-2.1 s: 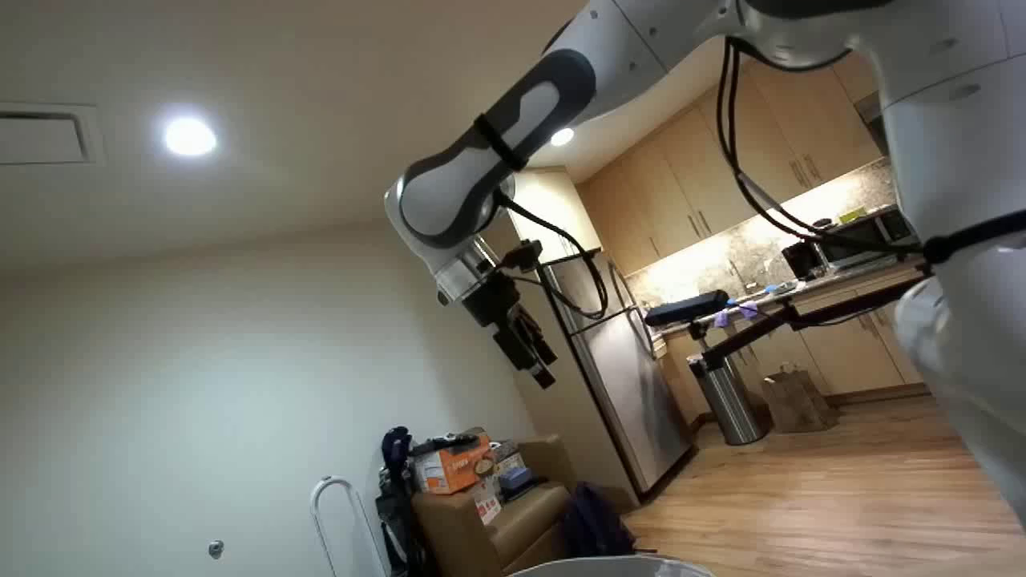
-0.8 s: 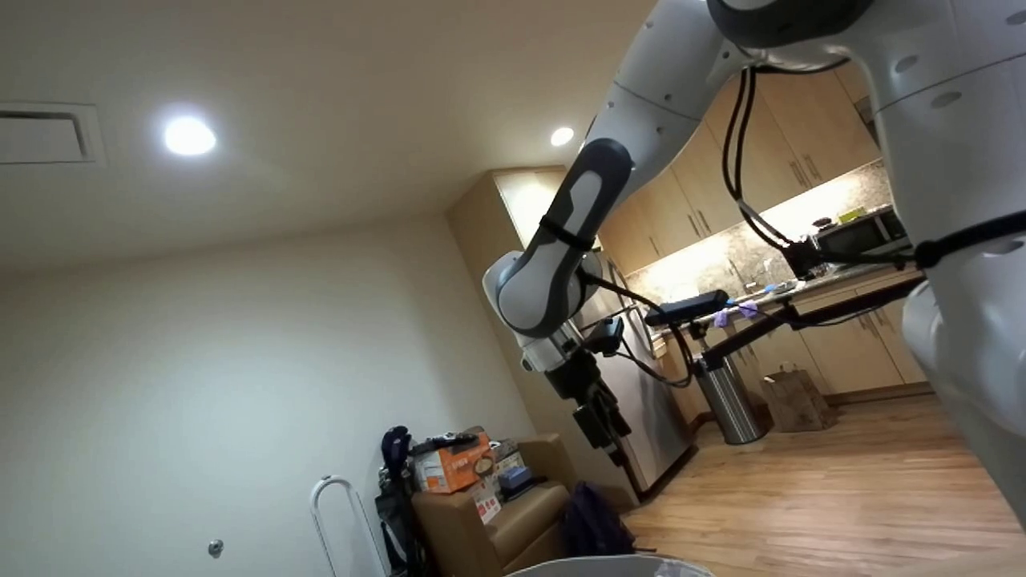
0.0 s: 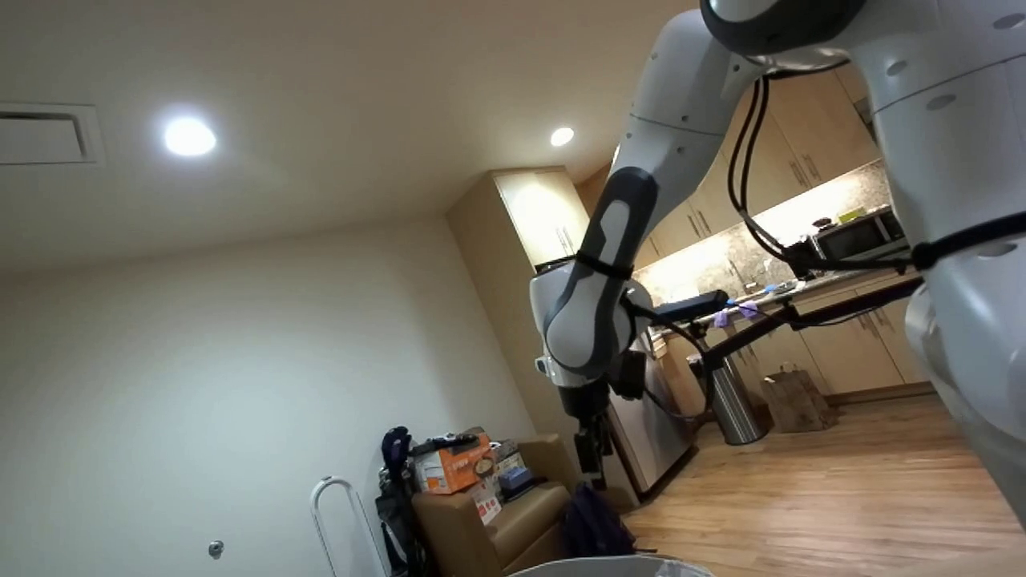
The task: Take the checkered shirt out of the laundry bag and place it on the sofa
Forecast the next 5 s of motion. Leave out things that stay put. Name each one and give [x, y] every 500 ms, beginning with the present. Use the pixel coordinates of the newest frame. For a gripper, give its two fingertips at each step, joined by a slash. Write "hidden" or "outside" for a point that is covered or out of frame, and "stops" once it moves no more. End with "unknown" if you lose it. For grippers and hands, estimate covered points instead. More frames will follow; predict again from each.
gripper: [608, 455]/[602, 487] [667, 497]/[662, 535] [681, 521]/[675, 559] [670, 525]/[664, 557] [664, 519]/[662, 547] [679, 547]/[679, 575] outside outside outside outside [631, 572]/[630, 575]

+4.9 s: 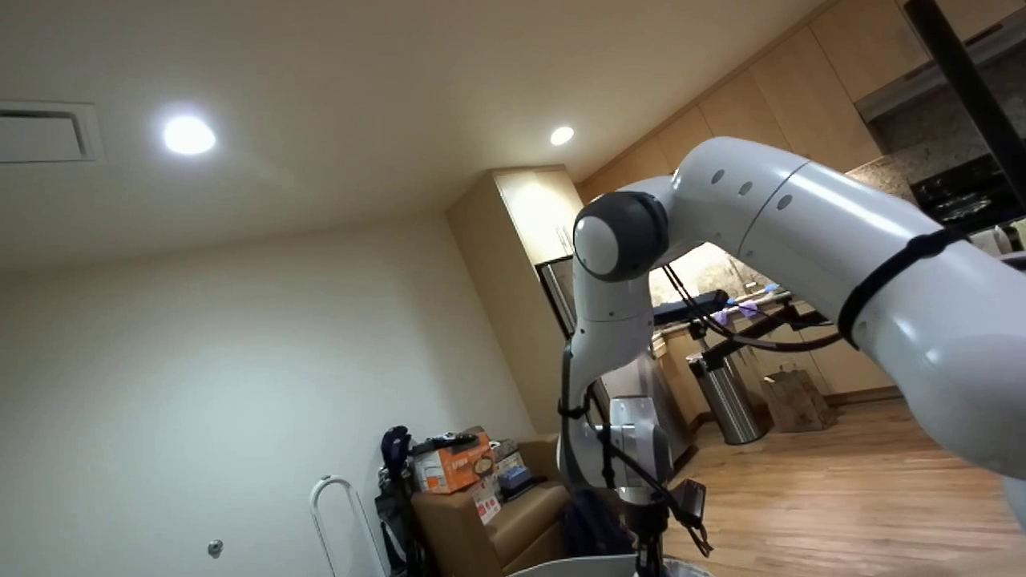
checkered shirt: hidden hidden [563, 556] [422, 560] [307, 568] [285, 572] hidden hidden hidden hidden hidden
gripper: outside [574, 522]/[573, 526] [554, 525]/[553, 530] [419, 535]/[418, 541] outside outside outside outside outside outside outside

